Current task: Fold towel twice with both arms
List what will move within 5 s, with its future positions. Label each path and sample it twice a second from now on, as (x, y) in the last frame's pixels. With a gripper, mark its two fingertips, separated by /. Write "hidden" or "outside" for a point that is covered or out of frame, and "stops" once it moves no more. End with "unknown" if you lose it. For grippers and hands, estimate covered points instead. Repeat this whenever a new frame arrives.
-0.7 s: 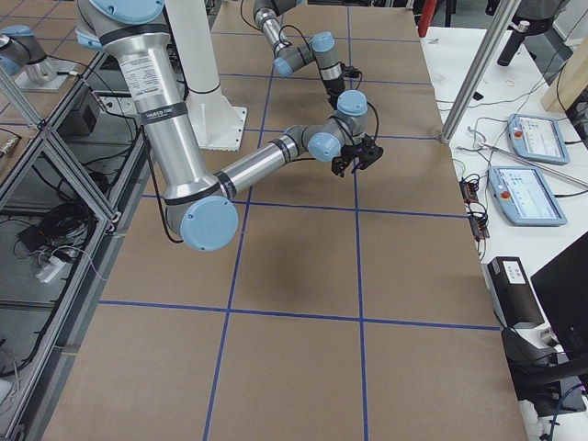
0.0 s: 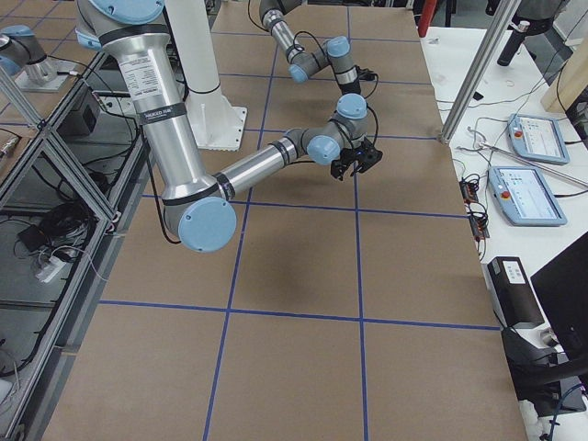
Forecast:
robot's left gripper: (361, 121)/(361, 121) (365, 123)/(365, 123) (362, 119)/(374, 121) (363, 116)/(377, 119) (359, 119)/(372, 122) (352, 121)/(364, 126) (351, 121)/(364, 125) (345, 125)/(357, 129) (340, 128)/(353, 131) (339, 128)/(351, 132) (332, 118)/(344, 121)
robot's right gripper: (359, 164)/(341, 178) (359, 164)/(341, 178) (359, 162)/(341, 177) (356, 158)/(338, 172) (354, 151)/(337, 165) (355, 149)/(338, 164) (355, 149)/(338, 163) (357, 150)/(339, 165) stops

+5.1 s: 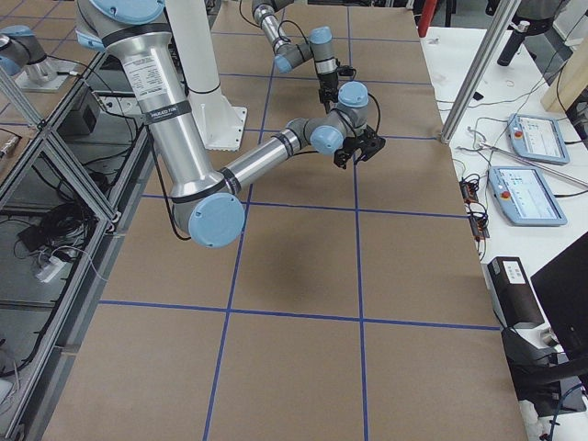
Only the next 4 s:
robot's left gripper: (330, 113)/(342, 116) (333, 75)/(339, 79) (341, 32)/(339, 42) (343, 3)/(340, 13) outside stops
robot's right gripper: (362, 152)/(344, 167) (366, 167)/(351, 186) (367, 199)/(361, 223) (362, 228)/(364, 257) (357, 240)/(360, 269) (355, 240)/(358, 268) (355, 240)/(359, 269) (352, 243)/(357, 272) (350, 243)/(355, 272)

